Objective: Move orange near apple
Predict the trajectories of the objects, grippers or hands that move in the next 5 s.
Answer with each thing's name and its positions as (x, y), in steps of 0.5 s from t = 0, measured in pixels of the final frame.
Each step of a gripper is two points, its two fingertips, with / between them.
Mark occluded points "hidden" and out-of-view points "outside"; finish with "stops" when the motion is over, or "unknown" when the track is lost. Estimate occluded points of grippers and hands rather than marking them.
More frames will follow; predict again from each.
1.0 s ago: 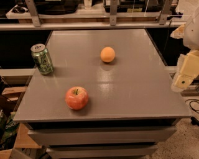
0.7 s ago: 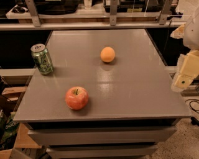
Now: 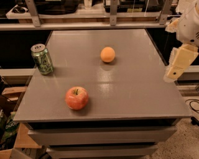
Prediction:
robot gripper: (166, 29)/(168, 80) (158, 26)/(166, 75) (150, 22)/(164, 69) (145, 22)/(160, 68) (132, 19)/(151, 67) (111, 20)/(140, 64) (94, 25)/(132, 61) (89, 31)/(127, 62) (88, 34)/(123, 63) (92, 39)/(120, 65) (98, 46)/(118, 64)

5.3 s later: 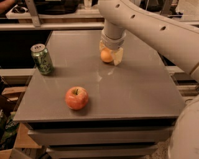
orange: (108, 55) (112, 53) (115, 50) (115, 56) (111, 69) (106, 78) (103, 84) (101, 86) (99, 88) (98, 88) (97, 87)
robot gripper: (101, 51)/(116, 64) (105, 48)/(119, 61) (107, 46)/(122, 57) (105, 52)/(123, 63) (99, 66)/(122, 76) (94, 77)/(117, 85) (90, 82)/(114, 90) (89, 85)/(111, 94) (87, 86)/(110, 95) (87, 86)/(109, 95) (85, 85)/(108, 95)

